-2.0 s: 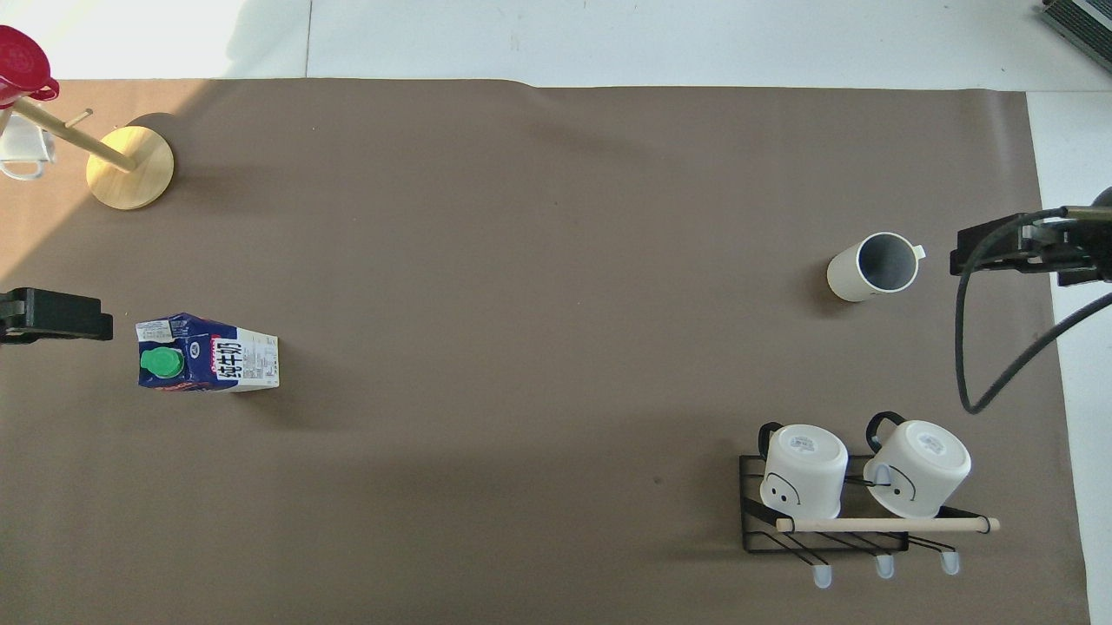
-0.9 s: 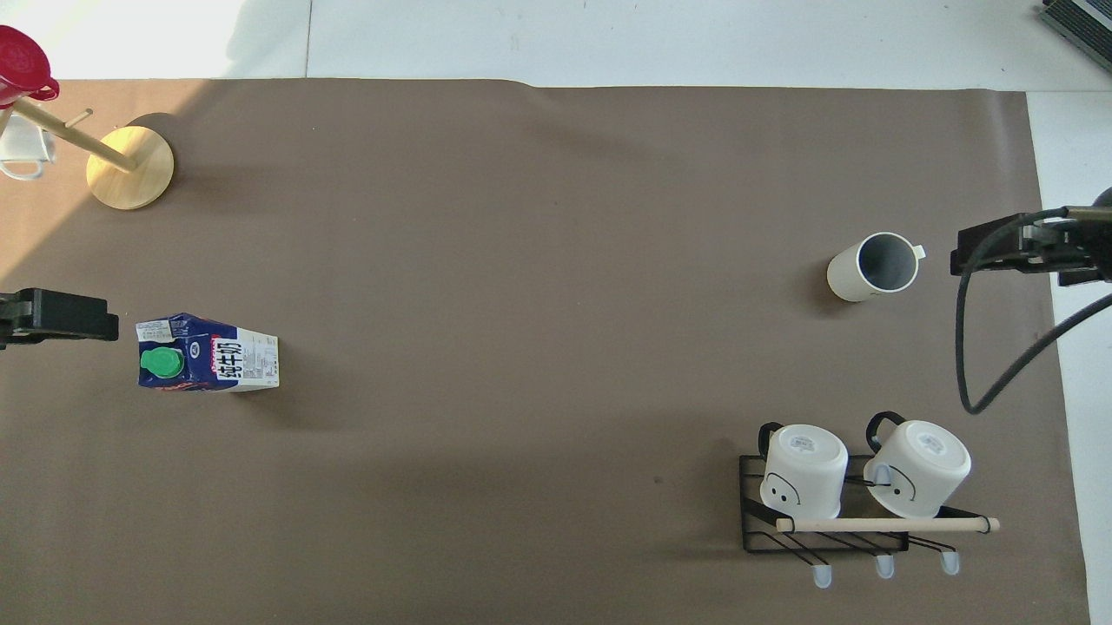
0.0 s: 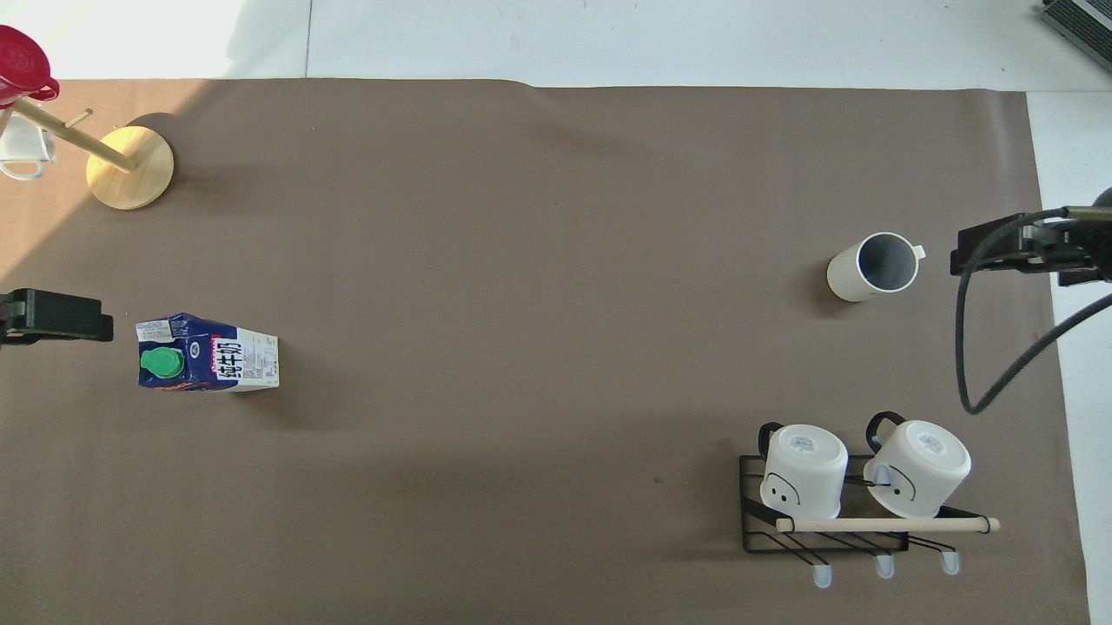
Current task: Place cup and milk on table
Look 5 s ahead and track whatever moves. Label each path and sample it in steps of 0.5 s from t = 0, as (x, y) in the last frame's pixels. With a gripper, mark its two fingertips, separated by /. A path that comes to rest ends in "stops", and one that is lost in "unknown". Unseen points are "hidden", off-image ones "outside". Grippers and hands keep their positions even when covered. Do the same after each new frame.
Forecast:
robot's right gripper: (1063, 269)/(962, 260) (1063, 269)/(962, 260) (1063, 269)/(962, 260) (1063, 269)/(962, 260) (1063, 269)/(962, 260) (1063, 269)/(962, 260) (1063, 269)/(962, 260) (1063, 269)/(962, 260) (1063, 270)/(962, 261) (1065, 262)/(965, 251) (973, 239)/(891, 232)

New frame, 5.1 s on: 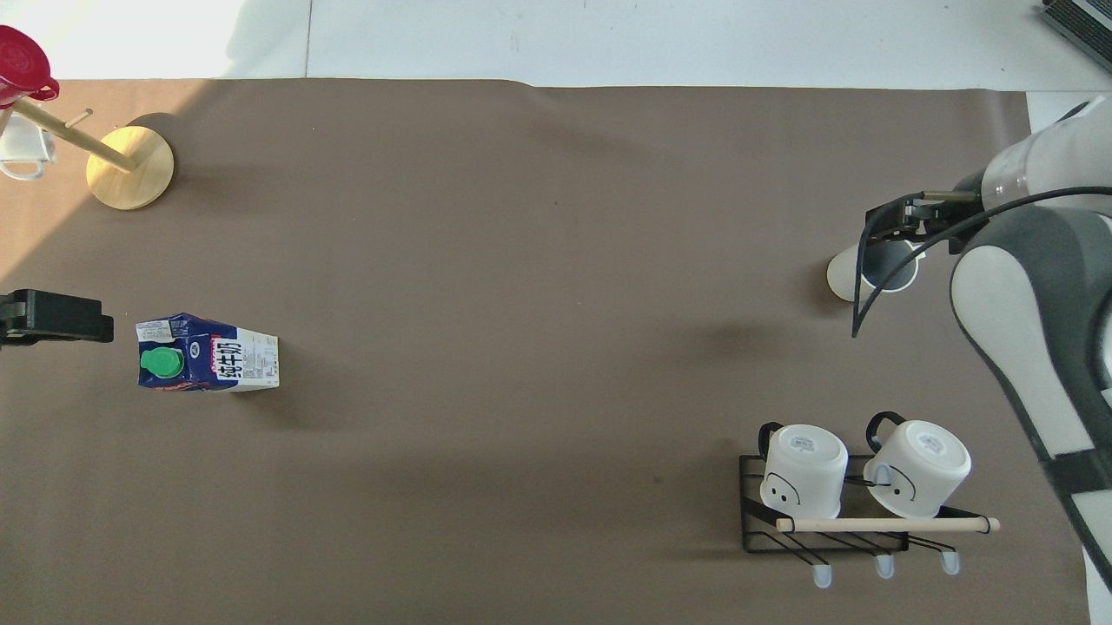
white cup with grey interior: (874, 267) (874, 267) (874, 267) (875, 266) (877, 262) (815, 246) (675, 283) hidden hidden hidden hidden
robot's left gripper: (100, 328)/outside (100, 328)/outside (100, 328)/outside (99, 328)/outside (104, 328)/outside (143, 331)/(46, 340) (178, 325)/(91, 333) (190, 338)/(107, 339) (215, 344)/(138, 344) (216, 346)/(141, 344) (202, 346)/(154, 344)
robot's right gripper: (951, 242)/(873, 235) (914, 245)/(844, 242) (886, 262)/(825, 260) (861, 265)/(827, 265) (849, 262)/(847, 262) (792, 240)/(789, 240) (648, 280)/(646, 279) (564, 321)/(561, 321) (518, 356)/(515, 355) (510, 358)/(507, 357) (532, 365)/(481, 350)

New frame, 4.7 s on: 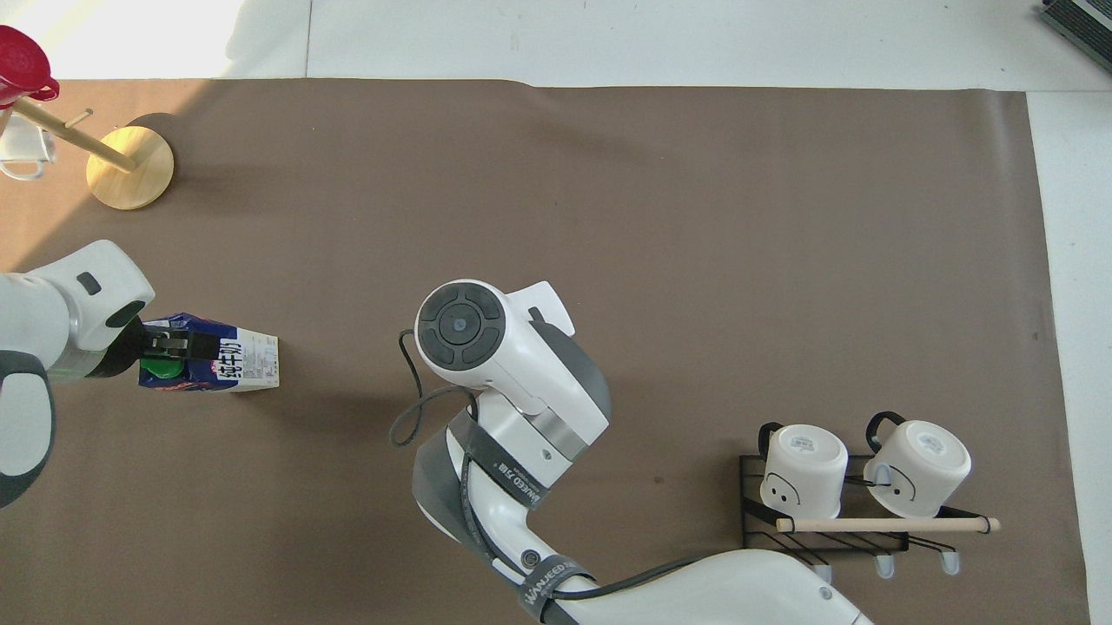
blue milk carton with green cap: (208, 354) (207, 350) (209, 346) (269, 345) (352, 355) (401, 360) (424, 359) stops
robot's left gripper: (210, 347)/(144, 344) (199, 346)/(157, 344) (192, 337)/(153, 336) (266, 331)/(228, 333) (347, 347)/(311, 350) (412, 352)/(378, 356) (430, 349)/(396, 353) (444, 349)/(378, 354) (394, 337)/(309, 338) (196, 304)/(93, 299) (143, 315)/(37, 308)
robot's right gripper: (517, 363)/(495, 357) (541, 359)/(479, 339) (611, 290)/(541, 260) (833, 256)/(749, 227) (955, 264)/(859, 245) (1014, 275)/(910, 262) (1033, 278)/(927, 266) (1033, 294)/(927, 282) (1044, 294)/(938, 280) stops

